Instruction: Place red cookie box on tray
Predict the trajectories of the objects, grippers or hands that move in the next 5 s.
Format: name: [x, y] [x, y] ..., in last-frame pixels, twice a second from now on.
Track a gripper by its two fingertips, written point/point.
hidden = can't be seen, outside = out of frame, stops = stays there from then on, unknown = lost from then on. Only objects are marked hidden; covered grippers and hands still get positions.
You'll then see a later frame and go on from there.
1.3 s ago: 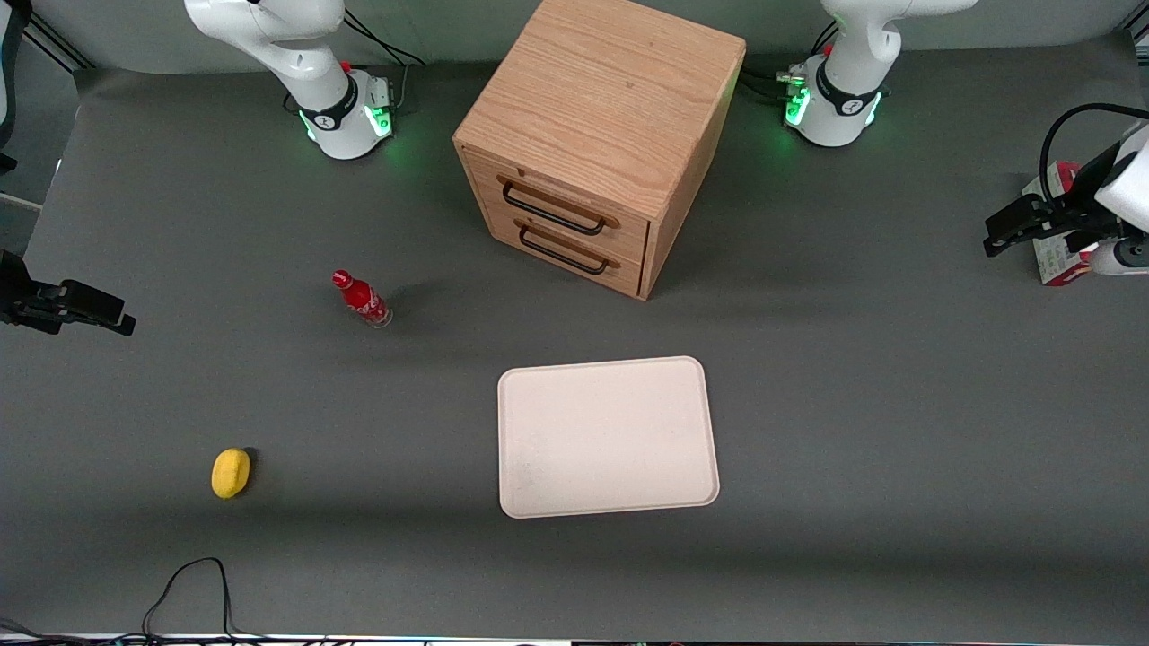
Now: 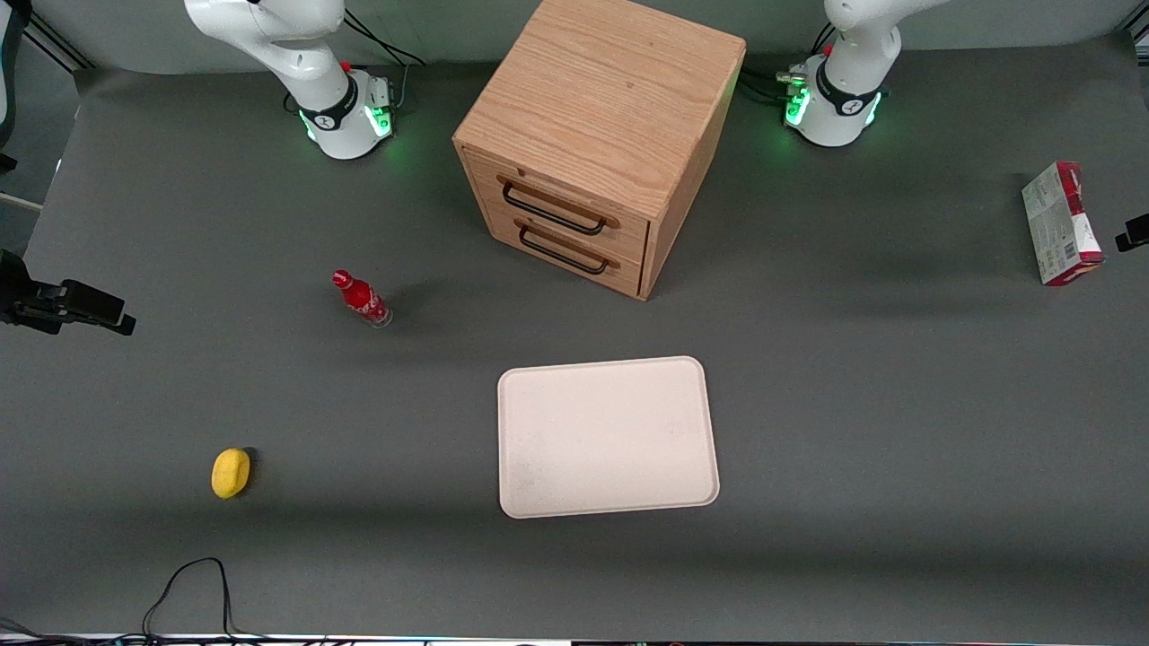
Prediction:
red cookie box: [1061, 224] [1061, 224] [1061, 224] [1059, 224] [1053, 233] [1038, 265] [978, 306] [850, 336] [722, 365] [690, 408] [693, 416]
gripper: [1120, 244]/outside [1114, 240]/outside [1076, 232]/[1132, 232] [1054, 232]/[1087, 231] [1057, 231]/[1060, 231] [1051, 278]/[1054, 279] [988, 321]/[991, 321] [841, 344]/[845, 344] [723, 381]/[726, 381] [694, 421]/[696, 421] [680, 431]/[714, 426]

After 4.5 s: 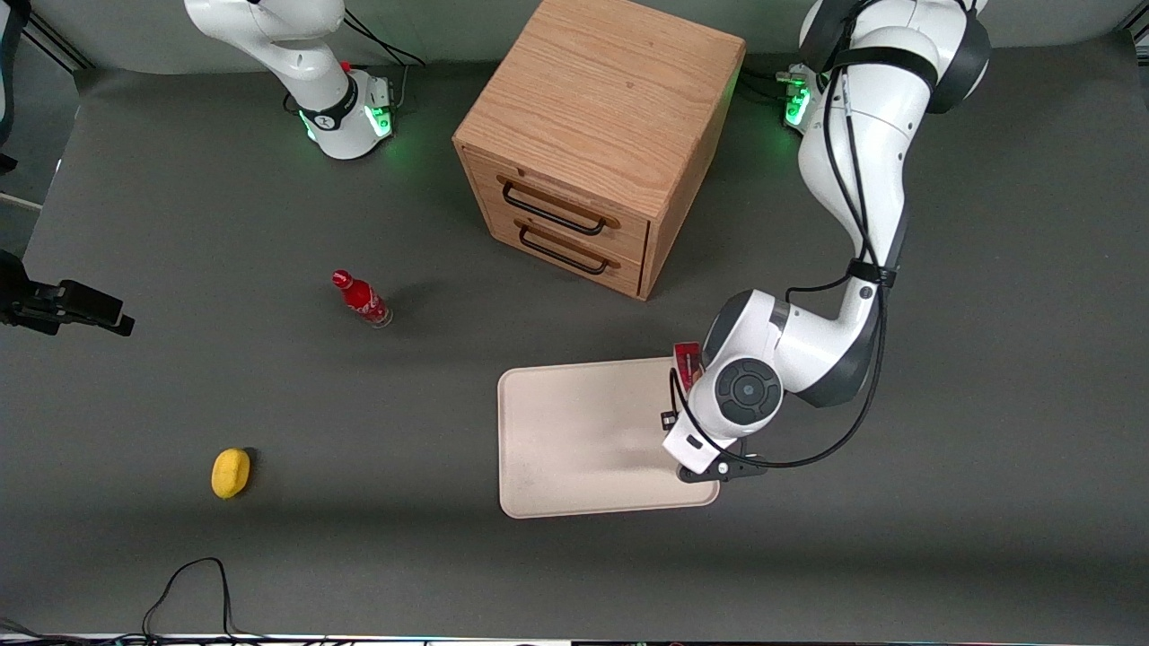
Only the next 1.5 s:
gripper: [694, 422]/[697, 421] [680, 431]/[715, 426] [807, 405]/[870, 398] [979, 301]/[1055, 297]

